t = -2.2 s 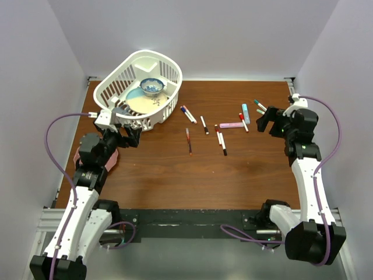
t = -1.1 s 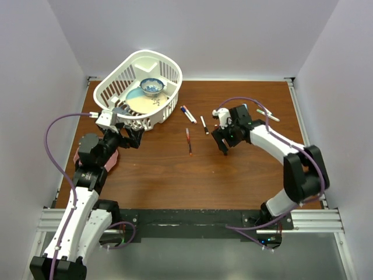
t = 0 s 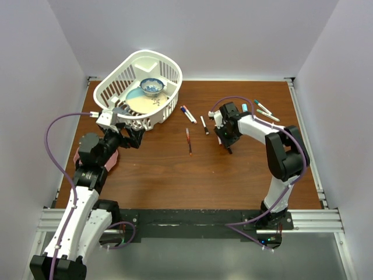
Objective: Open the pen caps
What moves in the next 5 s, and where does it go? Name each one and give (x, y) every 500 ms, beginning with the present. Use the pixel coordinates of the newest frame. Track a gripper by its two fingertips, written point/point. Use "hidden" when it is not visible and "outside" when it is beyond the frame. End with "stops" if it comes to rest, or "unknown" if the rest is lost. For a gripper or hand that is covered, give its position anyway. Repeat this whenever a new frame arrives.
white marker with black tip: (226, 143) (232, 141) (229, 133) (227, 123) (227, 123) (231, 126) (237, 129) (246, 125) (259, 121) (265, 143) (264, 148)
black marker cap: (230, 151) (238, 150) (230, 144) (228, 136) hidden hidden hidden hidden hidden hidden hidden
robot's left gripper: (126, 124)/(144, 128) (137, 123)/(152, 132) (185, 140)/(195, 150) (217, 133)/(230, 138) (224, 135)/(235, 139) (228, 135)/(229, 135) (233, 143)/(234, 143) (232, 152)/(233, 152) (195, 164)/(196, 165) (159, 158)/(160, 158) (150, 158)/(158, 158)
robot's right gripper: (226, 147)/(229, 145) (235, 145)/(236, 145) (229, 138)/(229, 138) (227, 130)/(227, 130) (226, 129)/(227, 129) (227, 129)/(227, 129) (226, 128)/(227, 129) (238, 121)/(239, 122) (251, 115)/(252, 115) (262, 143)/(264, 143) (260, 152)/(266, 151)

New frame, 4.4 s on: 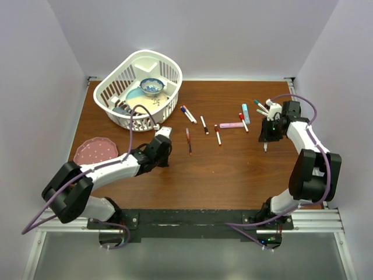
white marker with black tip: (265, 141) (264, 147) (263, 153) stops
robot's left gripper: (165, 158)/(166, 159) (153, 159)/(157, 159) (148, 156)/(162, 157) (163, 144)/(180, 152) (153, 138)/(170, 148) (151, 136)/(169, 145) (153, 137)/(171, 146) (178, 136)/(189, 133) (203, 128)/(212, 122) (210, 122)/(216, 119) (211, 120)/(213, 119)
robot's right gripper: (260, 140)/(262, 140) (261, 152)/(264, 151) (260, 152)/(267, 150) (230, 146)/(239, 135) (216, 144)/(225, 138) (221, 140)/(223, 139) (224, 143)/(226, 143) (222, 138)/(223, 137) (217, 140)/(217, 139) stops

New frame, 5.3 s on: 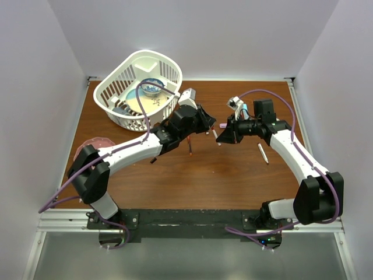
white marker with red tip: (216, 135) (216, 135) (216, 135) (217, 133) (217, 130) (220, 128) (229, 129) (238, 131) (250, 142) (256, 149) (257, 150)
robot's left gripper: (213, 121)/(215, 120) (214, 125)/(217, 124) (215, 124)/(218, 123) (216, 122)/(218, 122) (220, 124)/(222, 123) (213, 103)/(215, 102) (194, 87)/(196, 87) (157, 67)/(159, 66) (162, 153)/(164, 153) (162, 158)/(164, 159) (159, 165)/(161, 166)
robot's right gripper: (216, 140)/(217, 139) (217, 139)/(217, 139) (217, 139)/(217, 138) (216, 140)/(218, 138) (215, 138)/(215, 138) (212, 121)/(213, 121) (209, 132)/(210, 131) (227, 137)/(228, 137) (249, 148)/(250, 147) (255, 154)/(260, 152) (253, 147)/(258, 145)

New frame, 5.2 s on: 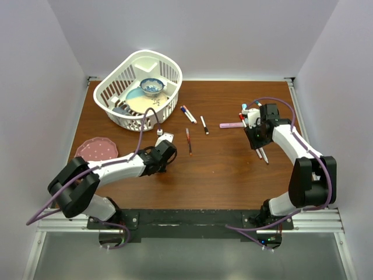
thin orange pen: (189, 142) (189, 142) (189, 142) (189, 142) (189, 142) (189, 142) (196, 141) (205, 142) (202, 149) stops
clear pen cap: (188, 132) (188, 132) (188, 132) (188, 132) hidden hidden (189, 132) (196, 134) (192, 142) (192, 142) (196, 141)
robot's left gripper: (158, 164)/(160, 164) (154, 164)/(159, 165) (153, 155)/(165, 158) (140, 138)/(160, 145) (129, 134)/(150, 140) (129, 134)/(150, 139) (131, 133)/(152, 139) (169, 145)/(183, 144) (184, 138)/(194, 134) (191, 137)/(196, 134) (197, 136)/(198, 135)
robot's right gripper: (252, 148)/(256, 145) (249, 149)/(254, 146) (243, 150)/(249, 146) (204, 159)/(213, 144) (183, 151)/(197, 141) (190, 149)/(195, 146) (200, 148)/(201, 148) (209, 147)/(209, 146) (205, 154)/(205, 154) (205, 153)/(205, 153) (204, 158)/(206, 150)

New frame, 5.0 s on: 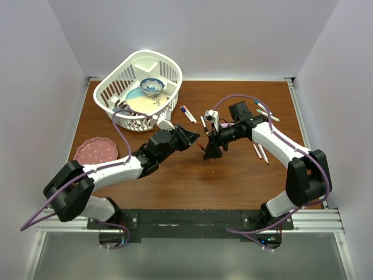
thin orange pen: (204, 149) (209, 149) (209, 146) (207, 144) (208, 143) (219, 142) (228, 142) (235, 143) (241, 144) (244, 145) (247, 145)
robot's left gripper: (197, 135)/(199, 135) (203, 134)/(205, 134) (201, 134)/(205, 132) (202, 134)/(203, 134) (160, 109)/(161, 108) (158, 119)/(159, 119) (156, 160)/(158, 160) (152, 158)/(154, 158) (150, 155)/(157, 157) (150, 148)/(163, 150) (155, 134)/(173, 143)
robot's right gripper: (203, 158)/(206, 150) (200, 155)/(200, 155) (202, 151)/(202, 150) (201, 151)/(201, 150) (198, 153)/(199, 152) (214, 146)/(215, 145) (224, 148)/(225, 147) (233, 147)/(234, 146) (238, 149)/(240, 148) (249, 149)/(254, 146) (239, 141)/(248, 127)

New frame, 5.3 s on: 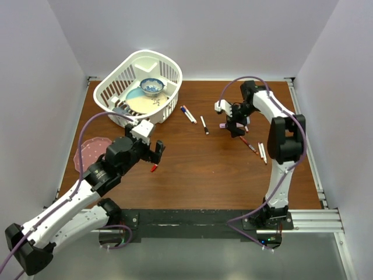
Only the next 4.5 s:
pink highlighter: (231, 125) (231, 125) (229, 126) (222, 126) (222, 134) (222, 139) (221, 139) (216, 138) stops
robot's left gripper: (145, 135)/(164, 145) (141, 132)/(161, 141) (142, 131)/(161, 141) (169, 130)/(181, 132) (199, 133)/(210, 127) (216, 128)/(223, 125) (218, 128)/(221, 128) stops
robot's right gripper: (232, 137)/(231, 121) (233, 135)/(232, 124) (230, 127)/(230, 126) (221, 127)/(222, 124) (220, 141)/(221, 139) (219, 140)/(220, 138) (219, 141)/(220, 139) (212, 153)/(213, 143) (210, 152)/(208, 147) (209, 150)/(208, 148)

